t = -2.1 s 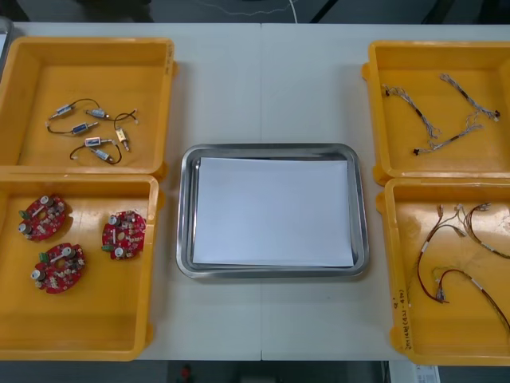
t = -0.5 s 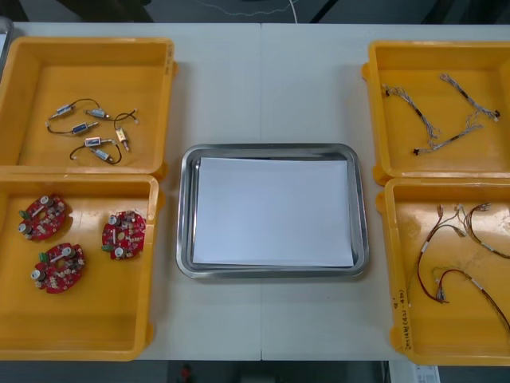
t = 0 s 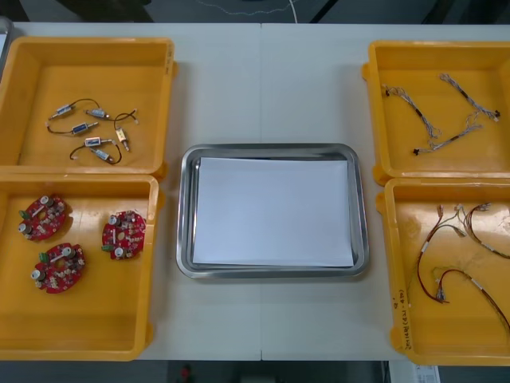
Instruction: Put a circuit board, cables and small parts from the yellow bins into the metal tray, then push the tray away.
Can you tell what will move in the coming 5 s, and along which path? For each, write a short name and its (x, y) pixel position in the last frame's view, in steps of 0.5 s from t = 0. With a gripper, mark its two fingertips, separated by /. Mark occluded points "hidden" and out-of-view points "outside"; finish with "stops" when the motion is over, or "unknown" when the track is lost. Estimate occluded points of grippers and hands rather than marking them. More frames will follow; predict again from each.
robot's left gripper: outside outside outside outside outside outside outside (3, 225)/outside (11, 224)/outside (19, 223)/outside (29, 224)/(3, 232)
robot's right gripper: outside outside outside outside outside outside outside outside outside (507, 230)/outside (498, 238)/outside

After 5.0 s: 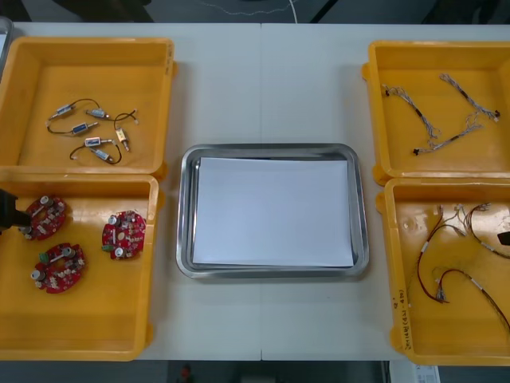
round red circuit board: (43, 218) (44, 218) (44, 218) (44, 219) (41, 223) (25, 220) (12, 211) (1, 196) (6, 179) (34, 164) (79, 152)
long red, black and yellow cable: (488, 237) (488, 237) (488, 237) (488, 238) (488, 239) (489, 238) (504, 223) (506, 203) (505, 188) (499, 194) (492, 197)
robot's left gripper: (29, 224)/(3, 232) (30, 227)/(4, 234) (37, 229)/(12, 236) (29, 231)/(19, 234) (27, 235)/(19, 237) (9, 231)/outside outside outside outside (12, 171)/(2, 171) (61, 159)/(51, 159)
robot's right gripper: (498, 238)/outside (493, 251)/outside (485, 255)/(507, 245) (479, 259)/(500, 248) (487, 255)/(490, 254) (489, 255)/(489, 254) outside outside outside outside (500, 209)/(500, 209)

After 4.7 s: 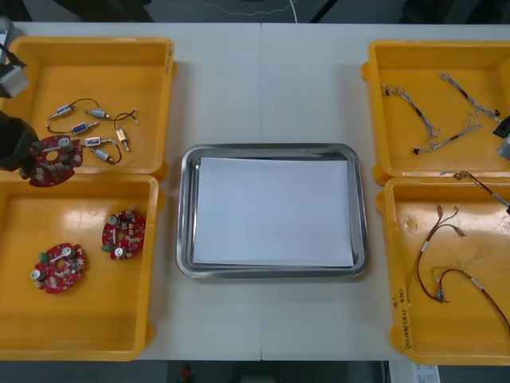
round red circuit board: (51, 161) (98, 146) (171, 151) (210, 178) (233, 206) (232, 217) (231, 227) (229, 229) stops
long red, black and yellow cable: (495, 198) (489, 197) (491, 198) (491, 199) (491, 199) (491, 199) (491, 199) (491, 199) (491, 199) (491, 199) (477, 202)
robot's left gripper: (31, 167)/(22, 165) (79, 155)/(69, 156) (157, 159)/(148, 160) (210, 192)/(201, 192) (218, 211)/(209, 211) (218, 229)/(209, 230) (218, 236)/(210, 236) (217, 238)/(209, 238) (225, 238)/(199, 239) (223, 229)/(196, 231) (194, 187)/(166, 194)
robot's right gripper: (508, 212)/(508, 212) (501, 210)/(501, 210) (503, 212)/(503, 212) (503, 212)/(503, 212) (503, 212)/(503, 212) (503, 212)/(503, 212) (503, 212)/(503, 211) (503, 212)/(503, 211) (503, 212)/(503, 211) (503, 212)/(503, 211) (485, 212)/(485, 212)

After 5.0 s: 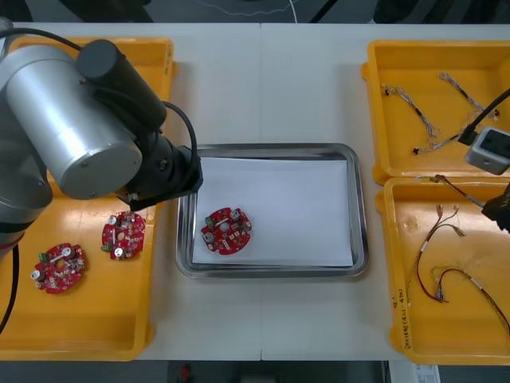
long red, black and yellow cable: (477, 202) (398, 194) (345, 202) (300, 212) (300, 222) (301, 227) stops
robot's left gripper: (194, 187)/(166, 194) (123, 152)/(95, 165) (64, 147)/(34, 155) (46, 136)/(17, 141) (48, 121)/(21, 123) (49, 118)/(26, 111) (68, 117)/(47, 110) (77, 121)/(58, 113) (79, 117)/(59, 109) (80, 120)/(63, 114) (74, 118)/(68, 115)
robot's right gripper: (485, 212)/(485, 212) (405, 198)/(405, 198) (335, 202)/(335, 201) (302, 213)/(302, 212) (301, 229)/(301, 229) (303, 242)/(303, 239) (299, 259)/(298, 233) (301, 242)/(302, 216) (337, 211)/(341, 183) (356, 158)/(368, 130) (395, 117)/(414, 93)

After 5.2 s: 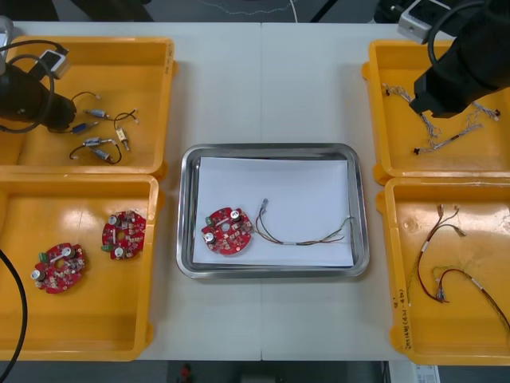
small silver solenoid with black wire: (69, 108) (49, 103) (53, 88) (62, 83) (69, 81) hidden hidden hidden hidden hidden hidden
robot's left gripper: (74, 119)/(68, 117) (53, 114)/(46, 111) (57, 98)/(50, 96) (66, 96)/(59, 92) (81, 89)/(72, 86) (128, 95)/(118, 94) (177, 119)/(167, 118) (207, 148)/(199, 147) (211, 169)/(202, 168) (216, 175)/(208, 175) (221, 176)/(206, 176)
robot's right gripper: (414, 109)/(436, 87) (446, 117)/(470, 104) (449, 105)/(473, 96) (452, 90)/(474, 80) (467, 75)/(491, 65) (475, 74)/(500, 66) (472, 80)/(496, 72) (472, 77)/(497, 69) (469, 75)/(494, 69) (463, 89)/(487, 84) (460, 96)/(483, 91)

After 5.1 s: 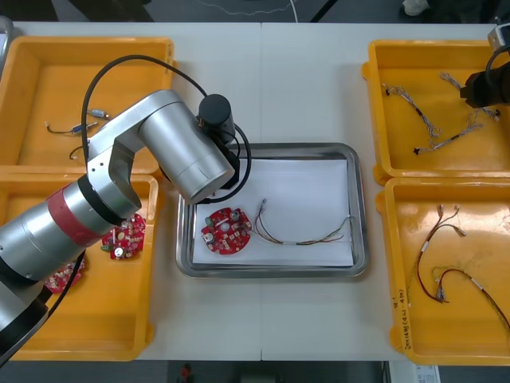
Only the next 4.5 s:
robot's left gripper: (225, 176)/(201, 176) (221, 178)/(196, 177) (214, 161)/(187, 164) (159, 142)/(130, 143) (110, 133)/(82, 133) (95, 130)/(70, 124) (91, 130)/(67, 127) (85, 125)/(62, 121) (85, 120)/(63, 116) (91, 130)/(69, 125)
robot's right gripper: (460, 95)/(483, 91) (458, 100)/(481, 96) (462, 99)/(486, 96) (464, 108)/(487, 105) (466, 106)/(489, 104) (468, 108)/(492, 105) (475, 108)/(484, 107) (476, 102)/(476, 102) (478, 94)/(478, 94) (476, 93)/(477, 93)

